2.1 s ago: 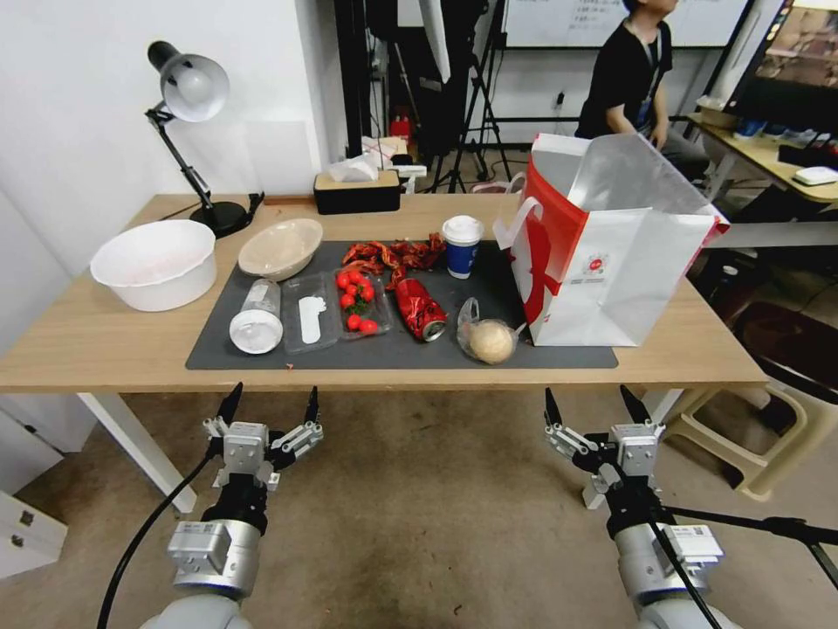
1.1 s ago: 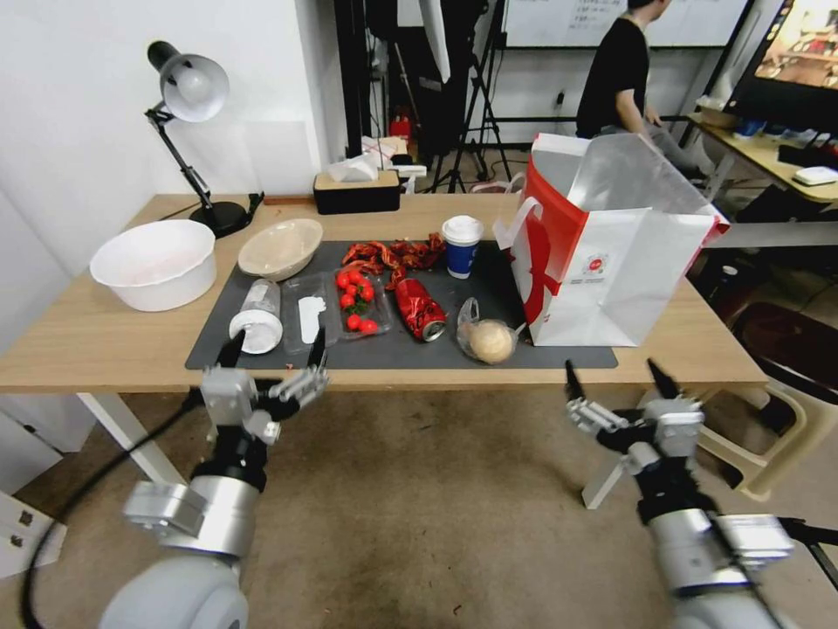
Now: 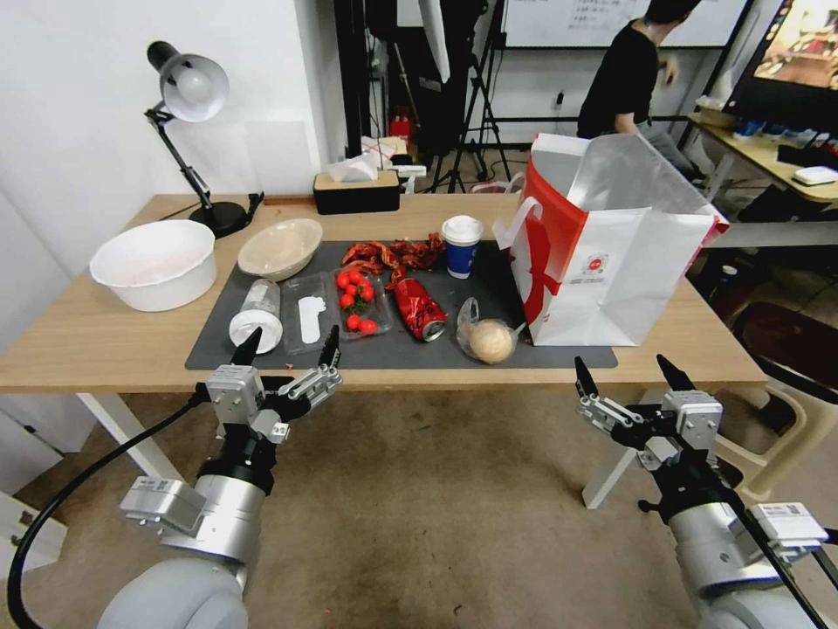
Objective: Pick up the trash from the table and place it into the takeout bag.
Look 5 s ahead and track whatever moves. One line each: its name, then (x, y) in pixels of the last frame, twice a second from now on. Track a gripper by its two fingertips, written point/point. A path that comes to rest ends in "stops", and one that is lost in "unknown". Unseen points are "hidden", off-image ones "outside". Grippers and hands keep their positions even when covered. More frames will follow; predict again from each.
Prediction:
bun in clear plastic bag: (488, 337) (488, 337) (488, 337) (488, 337) (488, 336) (485, 334) (486, 331) (508, 284) (560, 199) (634, 130) (632, 150)
robot's left gripper: (265, 331)/(337, 329) (266, 331)/(338, 330) (268, 334)/(339, 335) (264, 340)/(335, 339) (260, 341)/(331, 340) (255, 341)/(327, 338) (253, 341)/(325, 337) (249, 340)/(322, 336) (241, 340)/(315, 334) stops
robot's right gripper: (657, 358)/(578, 360) (653, 352)/(574, 357) (590, 312)/(524, 330) (523, 314)/(471, 334) (512, 322)/(462, 333) (501, 335)/(462, 341) (498, 335)/(484, 338) (505, 300)/(500, 303) (593, 135)/(588, 135) (652, 123)/(644, 122) (683, 134)/(638, 132)

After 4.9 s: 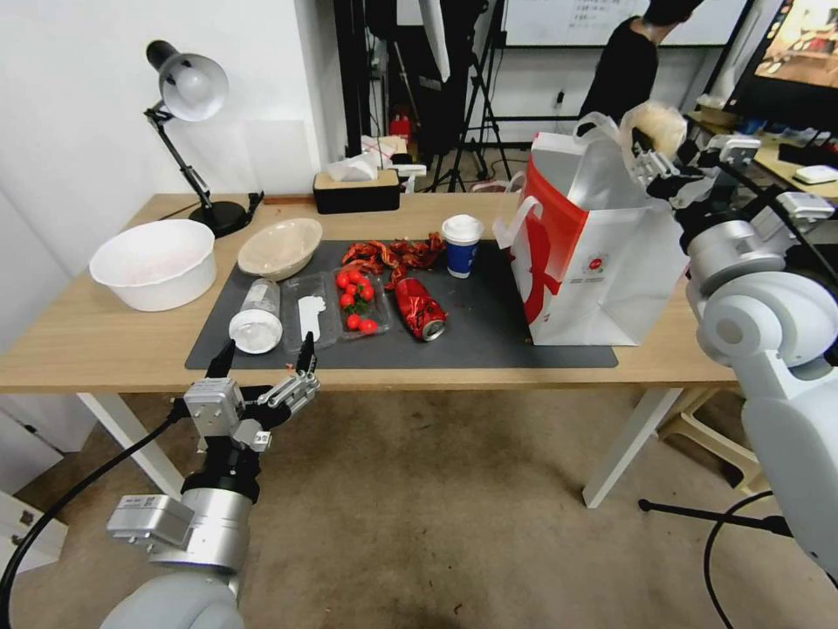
bun in clear plastic bag: (642, 136) (605, 187) (602, 195) hidden hidden hidden hidden hidden hidden hidden hidden
robot's right gripper: (678, 131)/(640, 129) (696, 141)/(626, 139) (688, 155)/(619, 154) (702, 166)/(630, 165) (708, 162)/(635, 164) (671, 149)/(602, 152) (654, 156)/(583, 168) (626, 237)/(554, 258) (610, 369)/(548, 380) (598, 374)/(538, 385) (520, 315)/(464, 332)

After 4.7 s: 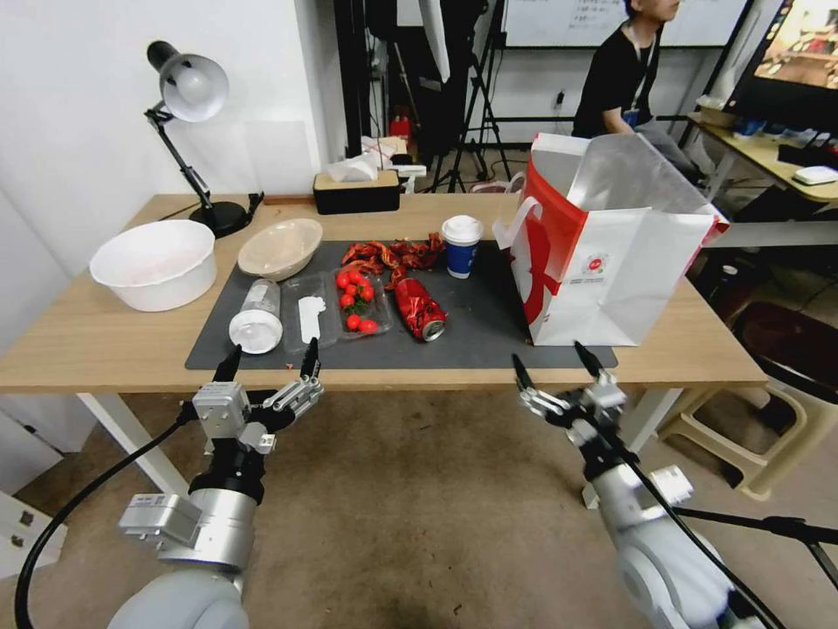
crushed red can: (420, 309) (420, 309) (420, 308) (420, 307) (421, 304) (425, 288) (506, 155) (562, 167) (611, 205) hidden hidden
robot's right gripper: (568, 340)/(509, 354) (485, 298)/(432, 313) (457, 294)/(407, 308) (456, 310)/(408, 323) (447, 314)/(416, 322) (445, 313)/(421, 319) (517, 187)/(485, 195) (661, 122)/(622, 123) (690, 156)/(636, 152) (690, 160)/(616, 155) (654, 141)/(578, 150)

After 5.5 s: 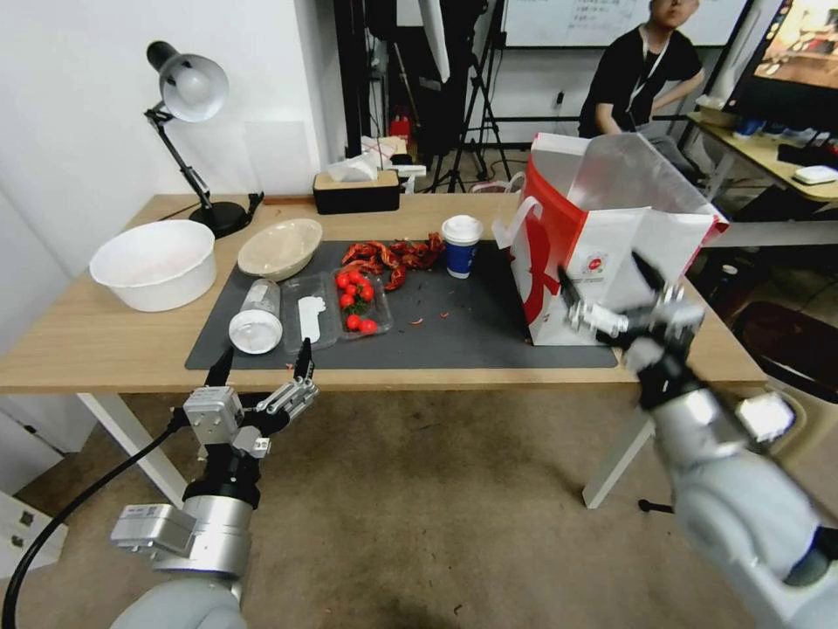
robot's right gripper: (633, 248)/(562, 264) (591, 362)/(527, 374) (576, 386)/(516, 396) (562, 375)/(503, 386) (519, 317)/(462, 331) (496, 288)/(439, 303) (499, 276)/(445, 282) (501, 262)/(449, 266) (494, 266)/(445, 269) (493, 255)/(445, 258) (485, 240)/(438, 242)

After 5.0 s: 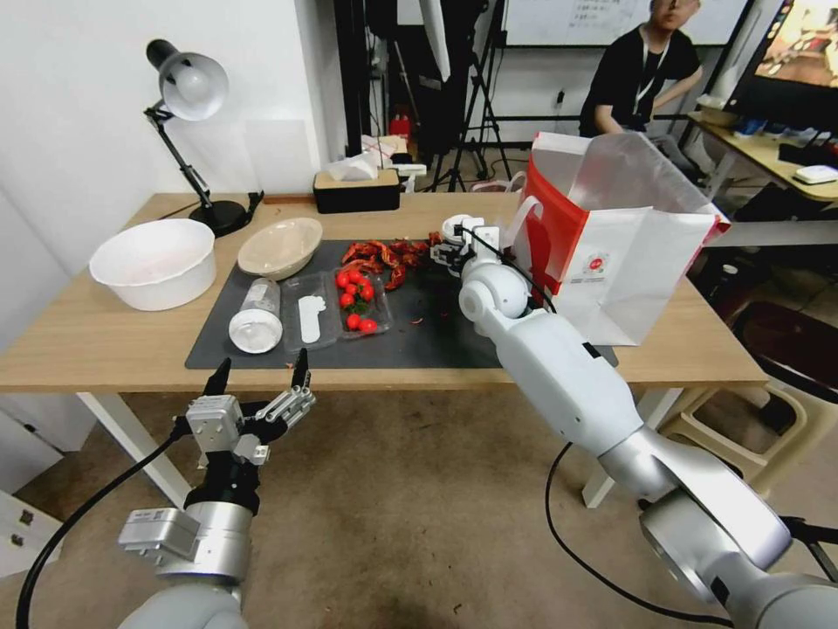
blue paper cup with white lid: (461, 245) (461, 245) (462, 245) (466, 241) (470, 239) (482, 235) (543, 166) (626, 101) (646, 146) (627, 169) hidden
robot's right gripper: (485, 240)/(438, 242) (484, 242)/(439, 244) (487, 240)/(442, 241) (475, 237)/(451, 238) (471, 227)/(470, 227) (471, 235)/(470, 235) (515, 163)/(515, 163) (631, 88)/(630, 88) (645, 142)/(645, 142) (632, 174)/(604, 168) (650, 175)/(593, 165)

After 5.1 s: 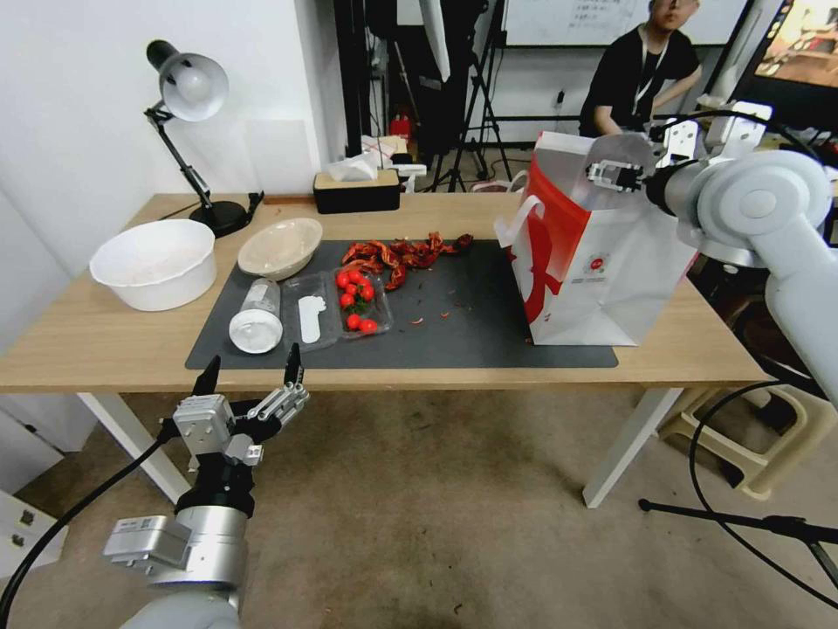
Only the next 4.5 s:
robot's left gripper: (222, 359)/(297, 347) (222, 359)/(297, 347) (223, 359)/(298, 347) (228, 359)/(303, 348) (227, 362)/(301, 350) (228, 362)/(301, 351) (230, 365)/(303, 354) (228, 324)/(295, 318) (231, 308)/(290, 307) (231, 321)/(287, 315)
robot's right gripper: (653, 176)/(593, 164) (654, 176)/(593, 165) (625, 151)/(562, 151) (601, 190)/(530, 210) (610, 314)/(542, 321) (602, 345)/(536, 347) (594, 374)/(532, 373) (587, 376)/(524, 379) (586, 374)/(524, 378) (587, 369)/(524, 374)

